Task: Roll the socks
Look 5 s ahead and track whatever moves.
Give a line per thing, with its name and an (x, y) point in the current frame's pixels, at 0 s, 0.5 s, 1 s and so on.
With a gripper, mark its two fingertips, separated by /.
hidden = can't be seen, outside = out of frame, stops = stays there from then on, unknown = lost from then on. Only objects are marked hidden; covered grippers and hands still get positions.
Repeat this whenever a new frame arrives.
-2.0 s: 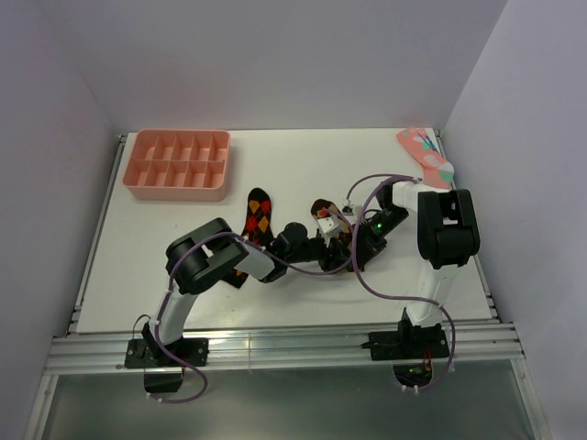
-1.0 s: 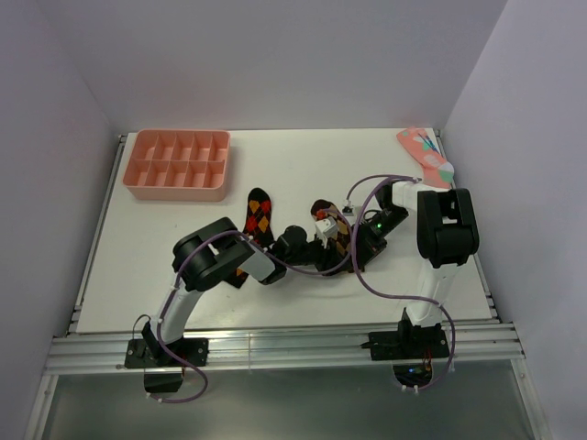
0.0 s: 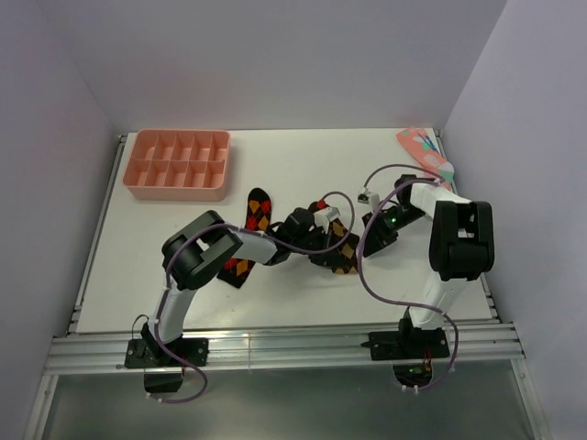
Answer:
robot's left gripper: (343, 264)/(343, 264) (332, 264)/(332, 264) (329, 266)/(329, 266) (327, 266)/(327, 266) (326, 266)/(326, 266) (326, 266)/(326, 266) (322, 266)/(327, 264) (318, 255)/(323, 253) (322, 247)/(325, 249) (327, 260)/(333, 265) (330, 257)/(336, 264)
robot's right gripper: (363, 255)/(367, 253) (361, 258)/(363, 253) (343, 268)/(344, 259) (335, 276)/(335, 266) (332, 274)/(333, 264) (332, 270)/(332, 265) (334, 272)/(335, 268) (344, 276)/(344, 273) stops

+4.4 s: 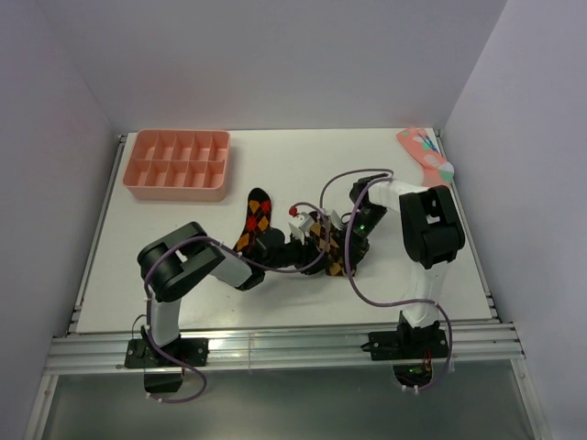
robot's left gripper: (328, 258)/(332, 262) (329, 258)/(335, 265) (338, 257)/(344, 265) (338, 264)/(342, 270) (340, 269)/(340, 269) stops
robot's right gripper: (346, 272)/(347, 270) (346, 272)/(346, 271) (345, 273)/(346, 271) (345, 273)/(346, 272) (344, 272)/(346, 270) (349, 237)/(354, 235) (351, 243)/(358, 240) (349, 249)/(356, 247) (347, 252)/(352, 251) (352, 255)/(352, 255) (354, 253)/(354, 253)

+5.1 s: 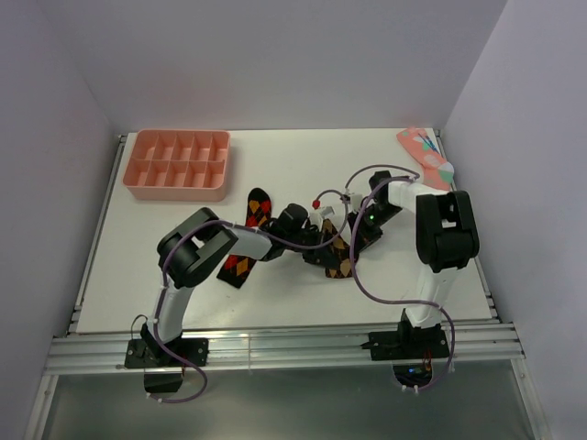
robot's left gripper: (338, 267)/(338, 267) (335, 269)/(335, 269) (332, 270)/(332, 270) (328, 273)/(328, 273) (327, 273)/(327, 273) (326, 273)/(326, 273) (324, 274)/(324, 274) (324, 268)/(326, 267) (323, 255)/(326, 253) (314, 249)/(319, 251) (327, 259)/(334, 267)
robot's right gripper: (353, 253)/(354, 253) (352, 237)/(358, 234) (359, 240)/(363, 233) (342, 272)/(344, 260) (335, 282)/(335, 269) (333, 283)/(332, 271) (330, 278)/(331, 275) (333, 277)/(333, 274) (335, 275)/(336, 273) (340, 276)/(341, 275) (340, 275)/(341, 274)

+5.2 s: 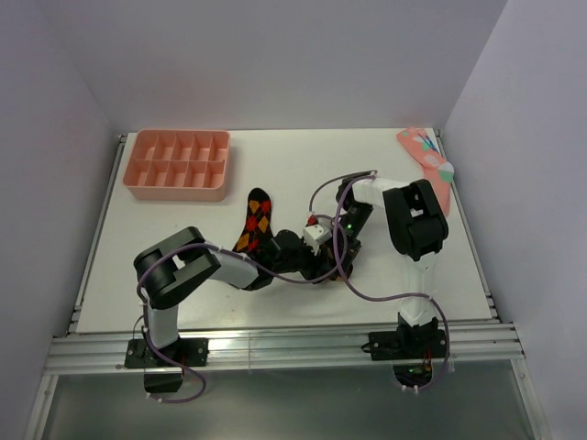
brown argyle sock: (332, 254) (332, 254) (332, 254) (333, 255) (334, 256) (335, 257) (329, 260) (323, 261) (320, 262) stops
robot's left gripper: (328, 263)/(335, 271) (330, 264)/(338, 273) (332, 266)/(338, 277) (336, 270)/(339, 275) (342, 273)/(344, 277) (340, 272)/(342, 274) (330, 271)/(333, 272) (323, 273)/(325, 274) (320, 277)/(322, 277) stops
robot's right gripper: (340, 275)/(341, 274) (340, 275)/(342, 274) (341, 276)/(342, 275) (342, 275)/(343, 274) (346, 276)/(348, 275) (343, 263)/(346, 261) (348, 247)/(351, 242) (344, 263)/(346, 253) (334, 277)/(334, 262) (328, 283)/(327, 268) (327, 287)/(325, 273)

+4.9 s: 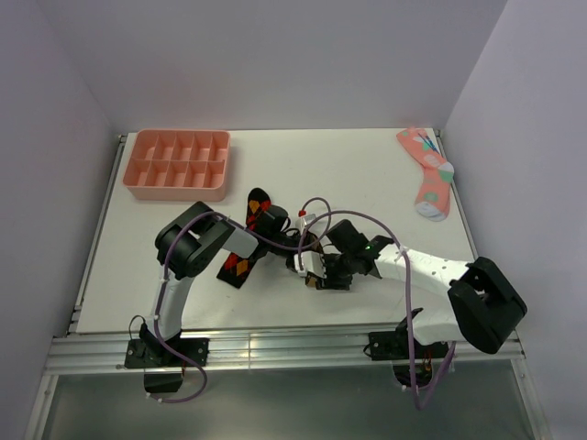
robot's left gripper: (319, 279)/(321, 278) (318, 279)/(320, 278) (320, 272)/(322, 272) (317, 256)/(321, 256) (306, 246)/(310, 246) (316, 239)/(318, 239) (315, 240)/(319, 239) (299, 237)/(309, 236) (289, 241)/(297, 242) (308, 269)/(315, 273) (319, 268)/(326, 276)
robot's right gripper: (327, 288)/(325, 273) (326, 283)/(325, 277) (327, 282)/(327, 276) (332, 283)/(332, 278) (335, 287)/(334, 281) (331, 289)/(330, 284) (330, 287)/(329, 284) (329, 287)/(328, 284) (332, 286)/(332, 284) stops

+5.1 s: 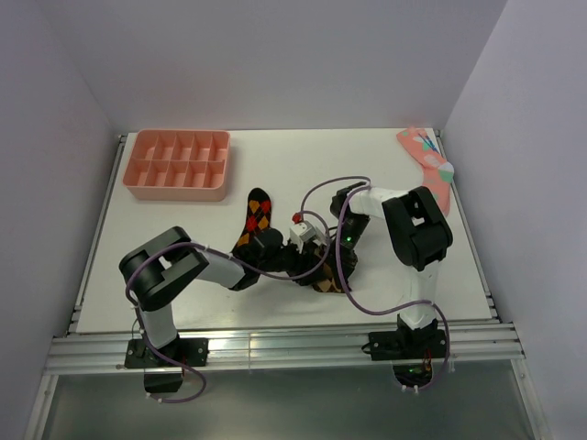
robot's left gripper: (319, 268)/(326, 276) (320, 271)/(327, 281) (323, 278)/(331, 291) (330, 284)/(330, 284) stops
robot's right gripper: (337, 287)/(337, 285) (339, 288)/(339, 286) (338, 289)/(338, 286) (338, 288)/(338, 286) (339, 249)/(341, 246) (335, 247)/(340, 244) (325, 250)/(332, 246) (320, 252)/(327, 248) (324, 253)/(324, 253) (330, 248)/(330, 248) (338, 244)/(338, 244)

